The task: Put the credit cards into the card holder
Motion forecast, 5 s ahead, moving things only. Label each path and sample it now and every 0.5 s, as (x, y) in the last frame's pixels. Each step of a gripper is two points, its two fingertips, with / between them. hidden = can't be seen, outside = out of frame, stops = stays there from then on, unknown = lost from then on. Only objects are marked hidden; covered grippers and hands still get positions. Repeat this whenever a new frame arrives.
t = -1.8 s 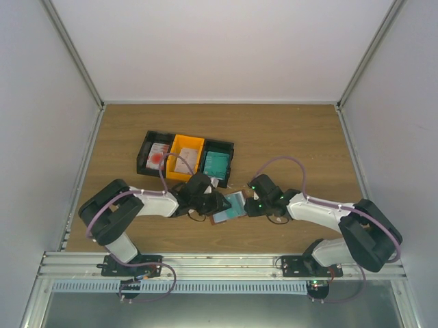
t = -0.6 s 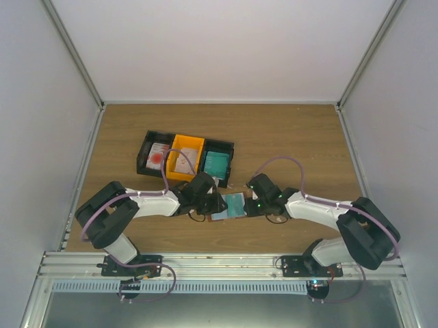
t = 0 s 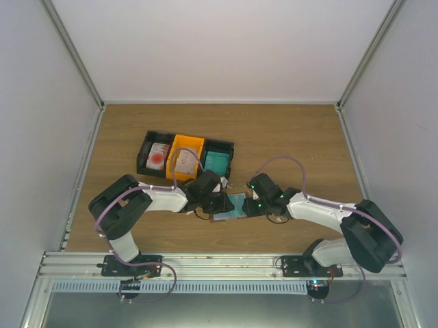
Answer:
row of black and orange bins: (185, 159) (185, 159) (185, 159) (185, 159) (185, 159) (185, 159) (192, 159) (203, 159) (215, 159) stops
red and white credit card: (157, 157) (157, 157) (157, 157) (157, 157) (157, 157) (157, 157) (164, 159) (176, 165) (187, 172) stops
robot's left gripper: (230, 208)/(234, 208) (233, 210)/(240, 210) (211, 188)/(229, 189) (164, 168)/(188, 165) (164, 174)/(178, 168) (151, 163)/(163, 158) (162, 167)/(169, 164) (180, 171)/(188, 169) (186, 166)/(196, 167) (185, 164)/(196, 166) (182, 163)/(194, 167)
robot's right gripper: (243, 208)/(252, 207) (246, 206)/(258, 205) (250, 196)/(263, 195) (240, 188)/(253, 186) (231, 187)/(243, 184) (210, 182)/(220, 177) (208, 182)/(219, 178) (225, 186)/(236, 184) (244, 180)/(253, 180) (243, 177)/(252, 177) (235, 182)/(244, 182)

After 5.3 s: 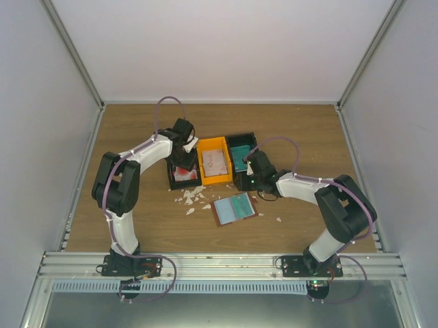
row of black and orange bins: (214, 161) (214, 160) (214, 159) (211, 155) (210, 154) (210, 153) (209, 153) (207, 153) (204, 154) stops
robot's left gripper: (179, 162)/(192, 167) (179, 162)/(192, 168) (182, 162)/(192, 167) (186, 173)/(197, 178) (183, 166)/(193, 172) (182, 164)/(191, 171) (180, 165)/(191, 173) (186, 167)/(192, 172) (189, 166)/(194, 171) (193, 180)/(198, 184) (180, 172)/(190, 178)
robot's right gripper: (234, 182)/(244, 181) (234, 182)/(244, 181) (235, 179)/(243, 178) (234, 162)/(242, 161) (233, 163)/(243, 163) (221, 178)/(229, 176) (215, 184)/(223, 182) (210, 180)/(219, 178) stops

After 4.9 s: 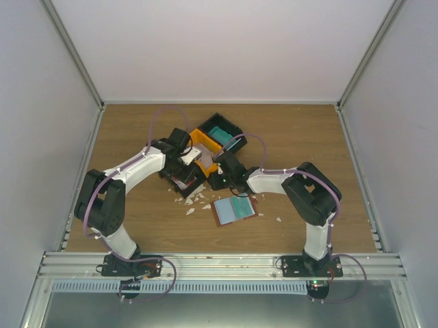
red and white credit card: (183, 178) (183, 178) (183, 178) (183, 178) (183, 178) (183, 178) (183, 176) (198, 183) (214, 190) (229, 196) (232, 197)
robot's left gripper: (183, 173)/(192, 179) (174, 170)/(187, 177) (173, 169)/(189, 177) (178, 172)/(189, 177) (181, 171)/(187, 173) (188, 177)/(188, 178) (185, 171)/(185, 171) (194, 164)/(194, 164) (212, 175)/(212, 175) (224, 191)/(224, 191) (221, 182)/(224, 196)
robot's right gripper: (208, 180)/(216, 178) (208, 180)/(216, 178) (208, 180)/(216, 178) (208, 180)/(216, 178) (207, 180)/(216, 178) (207, 180)/(215, 178) (205, 171)/(217, 169) (212, 166)/(225, 155) (226, 169)/(237, 157) (230, 196)/(231, 193) (230, 196)/(230, 196)

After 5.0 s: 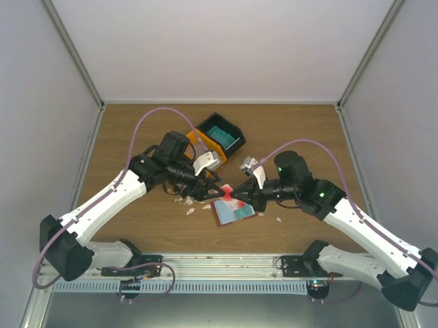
brown card holder with clear sleeves: (234, 208) (234, 208) (234, 209) (233, 211) (237, 211) (237, 211) (238, 211) (239, 213) (241, 214) (243, 216) (245, 215)
teal credit card: (241, 206) (241, 206) (241, 207) (240, 208) (243, 208) (244, 208) (244, 208) (245, 210) (247, 213) (250, 215) (252, 215)
red and white credit card: (232, 197) (243, 195) (245, 200) (243, 206) (242, 205) (246, 202) (244, 203) (242, 206) (243, 210) (247, 214) (247, 216)
robot's left gripper: (219, 180)/(224, 194) (198, 197)/(209, 200) (205, 210)/(214, 210) (209, 214)/(216, 213) (213, 212)/(218, 212) (210, 213)/(217, 213) (214, 213)/(218, 213) (216, 211)/(219, 211) (215, 212)/(220, 212) (215, 223)/(220, 223) (224, 226)/(225, 226)
robot's right gripper: (231, 194)/(231, 194) (245, 194)/(246, 194) (247, 195)/(247, 195) (243, 203)/(243, 203) (243, 199)/(243, 199) (249, 193)/(250, 193) (246, 200)/(247, 200) (242, 203)/(243, 203) (245, 208)/(246, 208) (249, 211)/(249, 211) (251, 212)/(251, 212)

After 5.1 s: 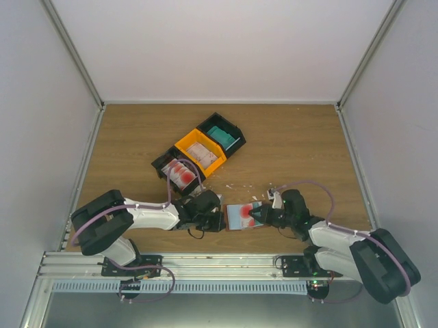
red and white credit card: (246, 216) (244, 217) (245, 217) (244, 216) (244, 215) (244, 215) (239, 214) (235, 214) (231, 213) stops
robot's left gripper: (224, 226)/(225, 226) (225, 225)/(227, 225) (227, 225)/(229, 225) (229, 225)/(230, 225) (228, 224)/(230, 224) (218, 221)/(224, 221) (213, 217)/(225, 218) (215, 217)/(224, 217) (219, 214)/(224, 214) stops
robot's right gripper: (250, 213)/(250, 213) (247, 213)/(247, 213) (243, 214)/(248, 216) (243, 211)/(251, 214) (237, 209)/(248, 212) (249, 205)/(266, 207) (257, 214)/(271, 215) (249, 213)/(260, 213) (241, 213)/(251, 212) (236, 215)/(239, 215) (237, 215)/(238, 215)

